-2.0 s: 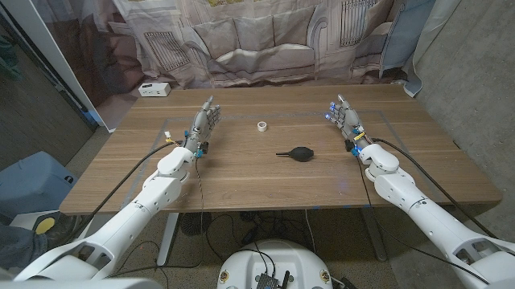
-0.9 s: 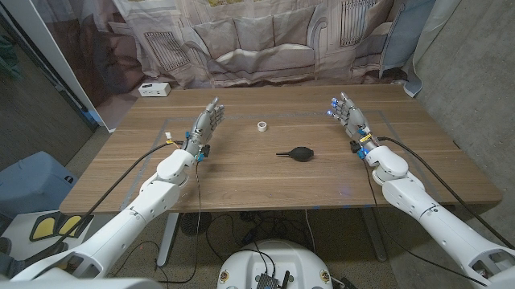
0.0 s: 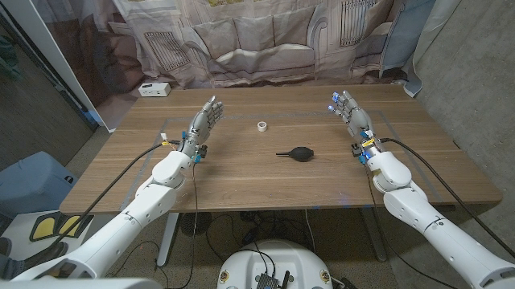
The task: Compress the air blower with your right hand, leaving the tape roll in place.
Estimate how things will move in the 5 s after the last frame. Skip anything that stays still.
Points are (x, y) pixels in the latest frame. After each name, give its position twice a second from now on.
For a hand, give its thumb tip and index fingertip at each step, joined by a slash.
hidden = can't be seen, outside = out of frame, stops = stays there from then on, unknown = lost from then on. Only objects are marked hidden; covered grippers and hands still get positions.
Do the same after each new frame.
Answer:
right robot hand: (344, 92)/(335, 94) (339, 94)/(331, 94) (335, 99)/(329, 98) (332, 104)/(327, 101) (328, 109)/(326, 103) (322, 115)/(325, 104) (317, 120)/(323, 106) (310, 127)/(319, 108) (304, 131)/(315, 110) (301, 134)/(313, 110) (300, 137)/(310, 112)

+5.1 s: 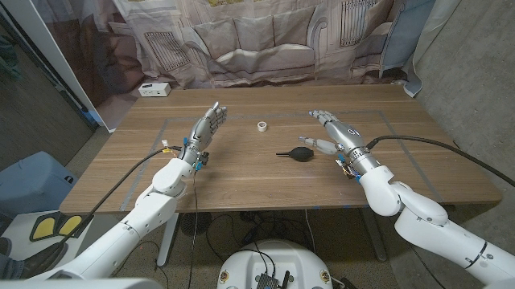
right robot hand: (299, 138)/(310, 112) (297, 140)/(307, 115) (295, 143)/(303, 118) (296, 146)/(302, 119) (296, 149)/(300, 121) (296, 152)/(299, 123) (296, 154)/(299, 125) (297, 156)/(299, 128) (297, 158)/(299, 131) (298, 160)/(299, 134) (298, 160)/(299, 136)

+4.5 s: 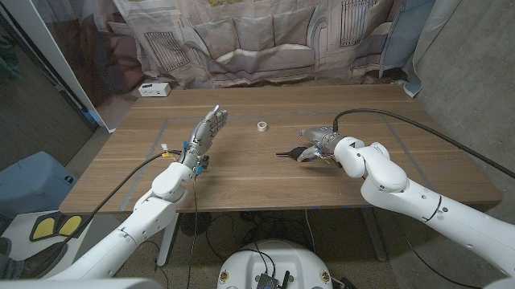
right robot hand: (298, 160)/(299, 134) (298, 160)/(299, 136) (298, 161)/(299, 138) (298, 161)/(298, 139) (299, 162)/(298, 142) (299, 162)/(299, 143) (299, 162)/(299, 144) (299, 161)/(299, 144) (298, 161)/(299, 144) stops

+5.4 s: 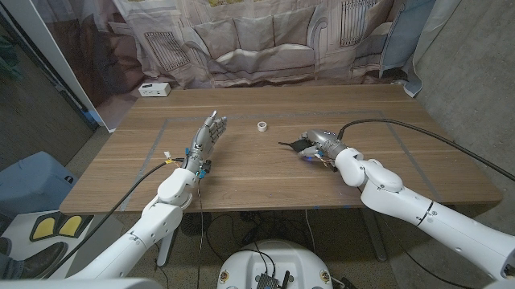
black rubber air blower: (301, 146) (301, 140) (303, 133) (304, 129) (305, 126) (305, 124) (306, 122) stops
left robot hand: (216, 112)/(225, 117) (217, 111)/(226, 117) (218, 111)/(227, 116) (220, 110)/(229, 115) (222, 108)/(230, 113) (222, 108)/(230, 112) (221, 108)/(230, 112) (221, 109)/(230, 113) (223, 108)/(232, 113) (226, 105)/(234, 110) (227, 103)/(234, 108)
right robot hand: (299, 154)/(301, 137) (299, 148)/(302, 132) (301, 141)/(304, 126) (303, 136)/(304, 121) (303, 134)/(304, 119) (303, 132)/(304, 117) (304, 130)/(305, 115) (306, 126)/(307, 114) stops

